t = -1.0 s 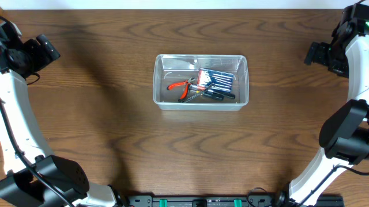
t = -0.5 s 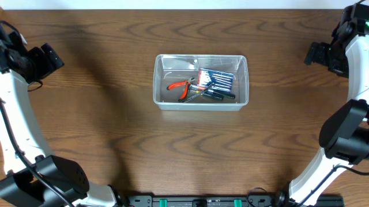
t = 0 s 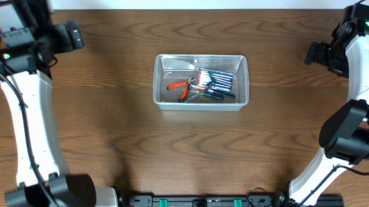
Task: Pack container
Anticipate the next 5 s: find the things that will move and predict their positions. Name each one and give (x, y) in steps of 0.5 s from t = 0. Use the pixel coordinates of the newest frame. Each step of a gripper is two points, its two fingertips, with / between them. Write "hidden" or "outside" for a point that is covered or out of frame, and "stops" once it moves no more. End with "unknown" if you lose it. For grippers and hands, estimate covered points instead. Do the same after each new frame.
robot's left gripper: (42, 32)/(77, 28) (57, 39)/(96, 40) (79, 83)/(116, 86) (90, 104)/(126, 107) (92, 109)/(127, 112) (98, 114)/(130, 116) (96, 116)/(127, 116) stops

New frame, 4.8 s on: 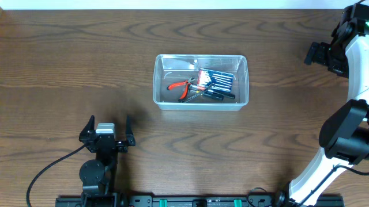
robot's right gripper: (309, 63)/(338, 73) (313, 62)/(343, 71) (322, 43)/(353, 52) (328, 11)/(368, 20) (306, 81)/(344, 88) (287, 102)/(321, 104) (275, 111)/(309, 109) (270, 116)/(302, 114) stops

